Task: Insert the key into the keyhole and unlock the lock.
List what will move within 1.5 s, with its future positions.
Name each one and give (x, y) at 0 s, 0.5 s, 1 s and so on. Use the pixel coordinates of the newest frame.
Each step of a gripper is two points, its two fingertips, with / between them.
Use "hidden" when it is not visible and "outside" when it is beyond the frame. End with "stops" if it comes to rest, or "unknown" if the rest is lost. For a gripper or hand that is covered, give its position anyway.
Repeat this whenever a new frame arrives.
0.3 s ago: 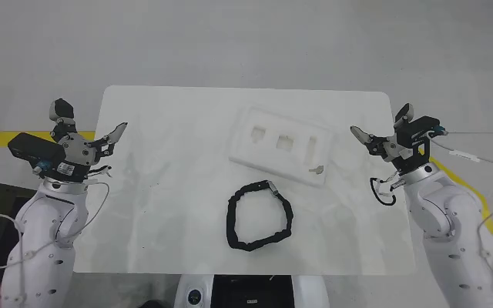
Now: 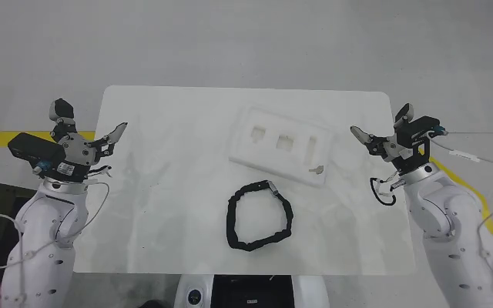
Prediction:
left gripper: (61, 99)/(127, 122) (126, 102)/(173, 142) (206, 125)/(222, 178) (231, 132)/(236, 187)

